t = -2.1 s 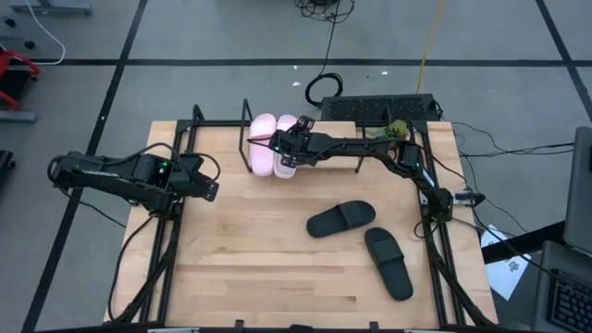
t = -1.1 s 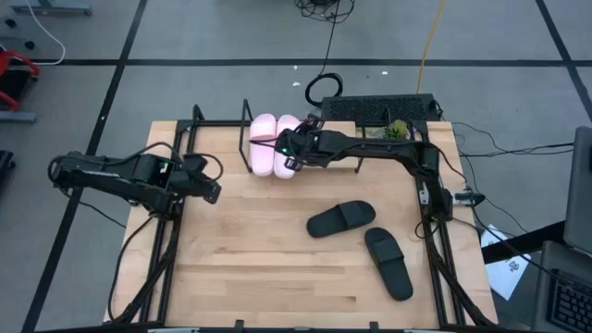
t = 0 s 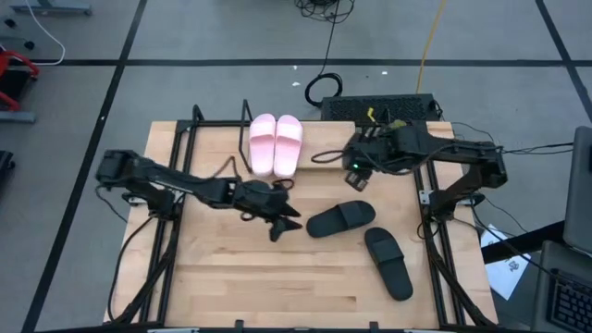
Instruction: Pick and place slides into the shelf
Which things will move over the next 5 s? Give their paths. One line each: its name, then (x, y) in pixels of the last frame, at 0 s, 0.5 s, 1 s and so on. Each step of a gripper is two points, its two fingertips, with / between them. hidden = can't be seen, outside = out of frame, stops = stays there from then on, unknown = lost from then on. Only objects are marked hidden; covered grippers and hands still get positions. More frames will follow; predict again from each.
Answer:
robot's left gripper: (301, 217)/(302, 228) (334, 223)/(336, 236) (334, 203)/(338, 216) (338, 200)/(342, 213) (340, 201)/(343, 213) (342, 202)/(345, 215) (345, 200)/(347, 213) (346, 201)/(347, 214) (349, 201)/(349, 214) (348, 202)/(348, 216) (350, 197)/(350, 210)
robot's right gripper: (357, 162)/(364, 152) (370, 170)/(378, 162) (365, 166)/(372, 158) (362, 163)/(369, 155) (361, 162)/(368, 154) (361, 162)/(368, 154) (360, 162)/(367, 154) (353, 162)/(360, 154) (346, 148)/(353, 140) stops

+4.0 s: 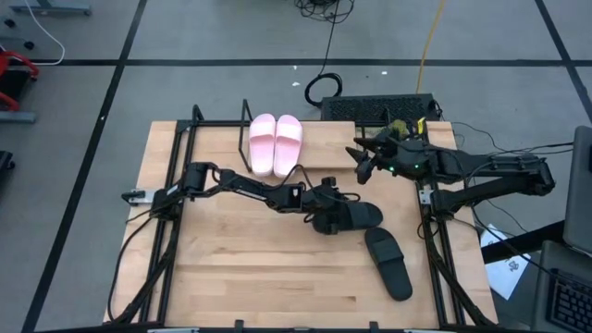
black slide sandal: (348, 217) (348, 217) (349, 217) (349, 217) (346, 214) (343, 208) (339, 195) (330, 178) (327, 141) (321, 137) (318, 136)
robot's left gripper: (349, 201)/(349, 214) (348, 202)/(348, 216) (350, 197)/(350, 210) (352, 202)/(352, 210) (351, 208)/(351, 209) (346, 193)/(346, 193) (339, 183)/(339, 183) (320, 160)/(320, 160) (315, 129)/(315, 129) (313, 131)/(313, 131) (308, 129)/(308, 129)
robot's right gripper: (346, 148)/(353, 140) (346, 146)/(353, 139) (346, 146)/(353, 138) (346, 145)/(353, 138) (346, 145)/(353, 137) (346, 140)/(353, 132) (357, 122)/(364, 113) (364, 119)/(372, 110) (364, 119)/(372, 110) (366, 118)/(374, 108) (380, 111)/(390, 100)

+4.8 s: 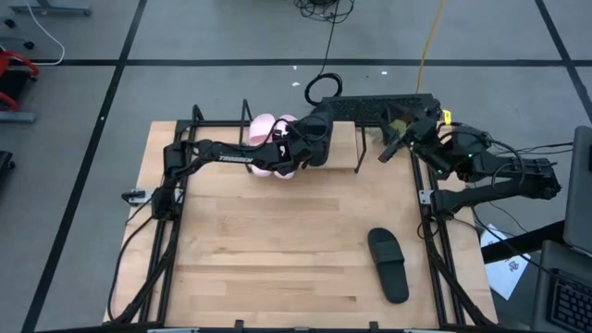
black slide sandal: (318, 135) (317, 138) (316, 141) (315, 144) stops
robot's left gripper: (308, 127)/(308, 127) (308, 133)/(308, 133) (305, 135)/(305, 135) (305, 136)/(305, 136) (306, 138)/(306, 138) stops

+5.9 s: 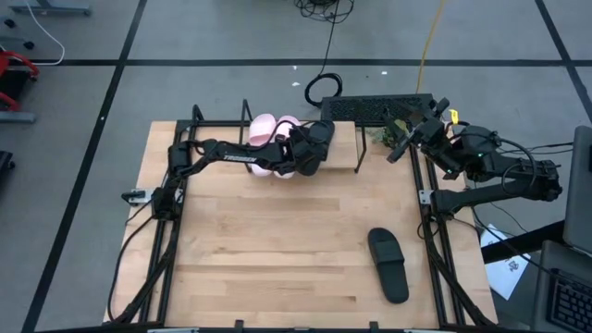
robot's left gripper: (306, 137)/(313, 139) (307, 137)/(314, 139) (312, 130)/(319, 132) (331, 133)/(337, 135) (343, 143)/(349, 147) (338, 141)/(344, 145) (338, 139)/(343, 144) (341, 137)/(346, 142) (338, 135)/(343, 140) (338, 138)/(342, 143) (335, 140)/(340, 145)

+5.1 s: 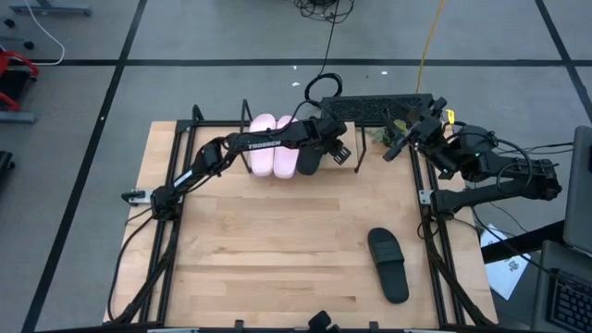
robot's left gripper: (334, 138)/(339, 143) (332, 135)/(337, 139) (333, 129)/(338, 133) (323, 90)/(329, 94) (265, 91)/(273, 97) (249, 122)/(256, 130) stops
robot's right gripper: (381, 111)/(391, 100) (380, 111)/(391, 100) (380, 112)/(391, 100) (379, 114)/(389, 102) (363, 185)/(363, 171) (382, 254)/(380, 242) (401, 278)/(400, 267) (397, 271)/(397, 260) (396, 270)/(398, 259) (401, 280)/(403, 269) (395, 249)/(398, 239)

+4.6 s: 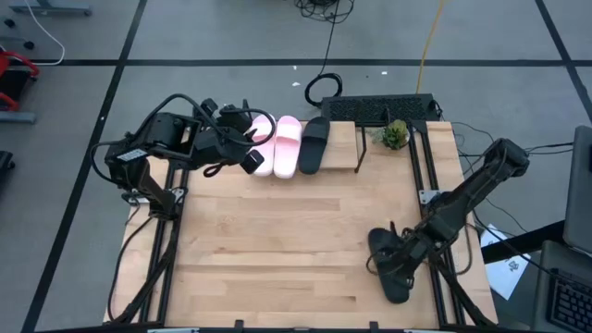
robot's right gripper: (396, 278)/(398, 267) (394, 245)/(397, 234) (385, 240)/(383, 229) (391, 249)/(388, 238) (391, 249)/(387, 239) (389, 249)/(386, 239) (388, 247)/(385, 236) (399, 263)/(395, 252) (403, 282)/(402, 273) (397, 292)/(396, 282) (402, 282)/(401, 269)

